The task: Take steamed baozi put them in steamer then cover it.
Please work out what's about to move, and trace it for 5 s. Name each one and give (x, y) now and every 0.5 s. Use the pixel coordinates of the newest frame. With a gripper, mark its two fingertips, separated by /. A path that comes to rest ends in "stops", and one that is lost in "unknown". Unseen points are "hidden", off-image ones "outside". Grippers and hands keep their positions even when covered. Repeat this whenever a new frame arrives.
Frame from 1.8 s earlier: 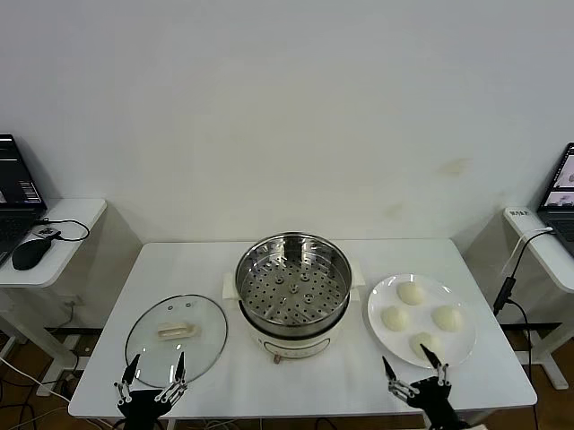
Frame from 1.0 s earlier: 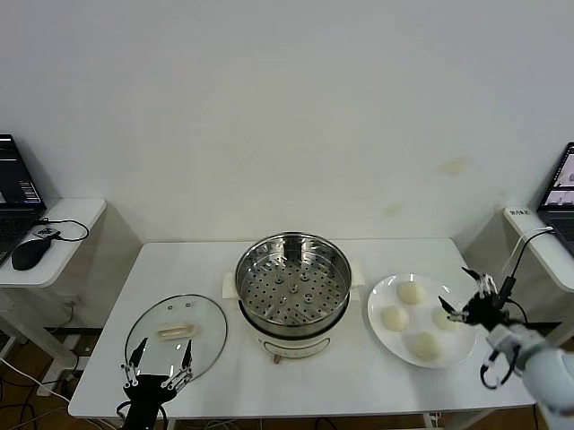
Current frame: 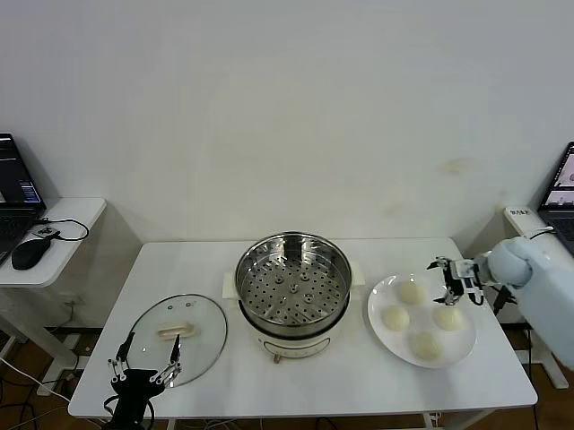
white baozi: (411, 293) (411, 293) (411, 292) (412, 270) (375, 230) (309, 228) (292, 254) stops
robot's left gripper: (133, 334)/(177, 337) (128, 333)/(172, 335) (127, 332)/(171, 334) (128, 329)/(172, 331) (125, 323)/(169, 325) (116, 321)/(162, 322) (118, 320)/(163, 320) (116, 318)/(162, 319) (116, 315)/(162, 316) (119, 314)/(165, 316) (120, 318)/(165, 320)
robot's right gripper: (423, 274)/(428, 304) (410, 279)/(415, 305) (411, 283)/(415, 302) (409, 252)/(414, 272) (352, 203)/(360, 225) (293, 231)/(309, 249) (284, 251)/(303, 263) (282, 251)/(307, 264) (306, 222)/(328, 248) (387, 241)/(400, 275) (418, 279)/(428, 313)

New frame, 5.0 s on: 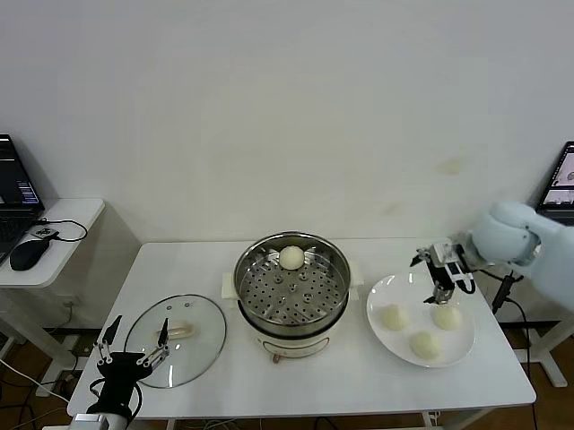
white baozi: (395, 318) (395, 318) (395, 318) (395, 317) (399, 304) (382, 258) (321, 249) (286, 261) (274, 269) (263, 278) (263, 278)
robot's left gripper: (120, 318)/(165, 320) (114, 320)/(160, 322) (111, 321)/(157, 323) (111, 321)/(157, 323) (111, 320)/(157, 322) (114, 317)/(159, 319) (103, 315)/(150, 317) (100, 314)/(147, 315) (100, 314)/(148, 315) (105, 311)/(151, 312) (109, 314)/(155, 316)
robot's right gripper: (418, 279)/(428, 313) (413, 300)/(422, 332) (395, 303)/(403, 333) (390, 306)/(394, 328) (401, 288)/(406, 309) (374, 233)/(378, 257) (303, 241)/(306, 265) (268, 261)/(271, 284) (261, 262)/(264, 291) (301, 241)/(309, 273) (389, 257)/(402, 292)

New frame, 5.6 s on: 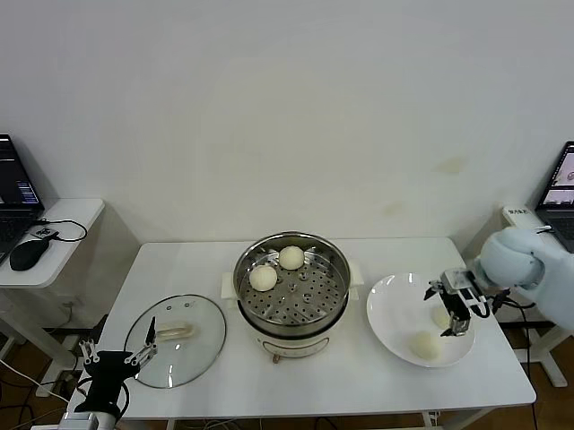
white baozi: (425, 345) (425, 345) (424, 343) (423, 341) (386, 297) (349, 252) (327, 259) (308, 279) (290, 299) (286, 303) (286, 303)
robot's left gripper: (106, 316)/(153, 319) (104, 318)/(151, 320) (103, 318)/(150, 320) (103, 317)/(149, 319) (105, 314)/(152, 316) (98, 314)/(146, 315) (90, 313)/(138, 313) (87, 313)/(136, 313) (88, 311)/(137, 310) (93, 306)/(141, 307) (103, 303)/(150, 307)
robot's right gripper: (428, 308)/(442, 343) (427, 324)/(440, 357) (421, 331)/(431, 359) (422, 327)/(430, 352) (419, 270)/(426, 294) (341, 231)/(353, 256) (290, 270)/(310, 289) (277, 292)/(300, 307) (276, 281)/(307, 301) (342, 241)/(362, 273) (424, 266)/(435, 300)

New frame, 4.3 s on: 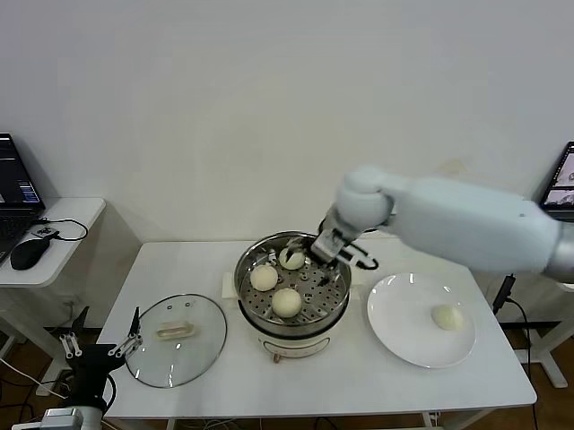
white baozi: (447, 317) (447, 317) (447, 317) (447, 317) (447, 317) (448, 309) (431, 276) (369, 247) (323, 264) (316, 276) (317, 277)
robot's left gripper: (88, 308)/(137, 308) (100, 303)/(148, 306) (102, 304)/(149, 308) (101, 306)/(149, 309) (99, 307)/(147, 310) (99, 307)/(147, 310) (106, 302)/(153, 306) (105, 299)/(153, 303) stops
robot's right gripper: (300, 255)/(327, 282) (395, 250)/(409, 284) (446, 283)/(455, 317) (454, 300)/(462, 332) (447, 304)/(452, 331) (449, 302)/(452, 324) (435, 256)/(437, 279) (355, 233)/(358, 258) (322, 257)/(323, 281) (322, 267)/(322, 290) (322, 253)/(321, 286)

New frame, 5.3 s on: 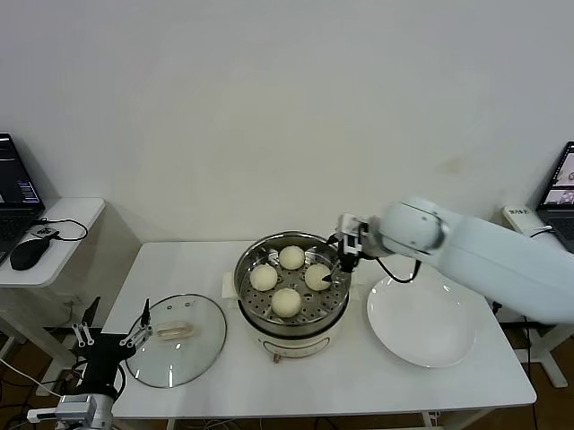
glass lid with cream handle: (176, 340) (176, 340) (176, 340) (176, 340) (176, 340) (176, 340) (176, 340) (176, 340) (169, 339) (151, 328) (138, 294)
robot's left gripper: (98, 299)/(146, 301) (102, 305)/(149, 307) (96, 300)/(136, 312) (135, 314)/(149, 335) (149, 322)/(158, 344) (158, 313)/(165, 335) (161, 301)/(169, 322) (162, 297)/(170, 317) (162, 305)/(165, 312) (146, 298)/(147, 300) (124, 257)/(125, 260)
robot's right gripper: (331, 244)/(324, 278) (347, 215)/(323, 245) (433, 254)/(397, 264) (504, 292)/(462, 291) (519, 308)/(475, 305) (516, 317)/(473, 313) (511, 321)/(469, 317) (504, 323)/(463, 320) (500, 323)/(459, 320) (492, 324)/(451, 323) (482, 326)/(442, 327)

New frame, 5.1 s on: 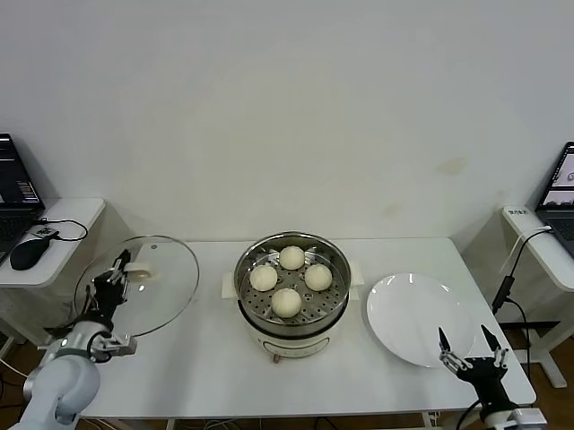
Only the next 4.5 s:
glass lid with cream handle: (136, 287) (200, 271) (241, 260) (261, 266) (280, 272) (292, 277) stops
robot's left gripper: (126, 250)/(128, 253) (187, 233)/(189, 235) (232, 222)/(233, 225) (264, 229)/(264, 232) (281, 235)/(282, 238) (284, 241)/(285, 244) (284, 240)/(286, 248) (268, 239)/(277, 264) (206, 267)/(241, 289) (155, 321)/(197, 326)
robot's right gripper: (480, 327)/(440, 328) (466, 328)/(427, 330) (451, 332)/(413, 335) (445, 333)/(407, 337) (442, 336)/(405, 340) (438, 336)/(401, 341) (436, 337)/(399, 343) (436, 339)/(399, 344) stops

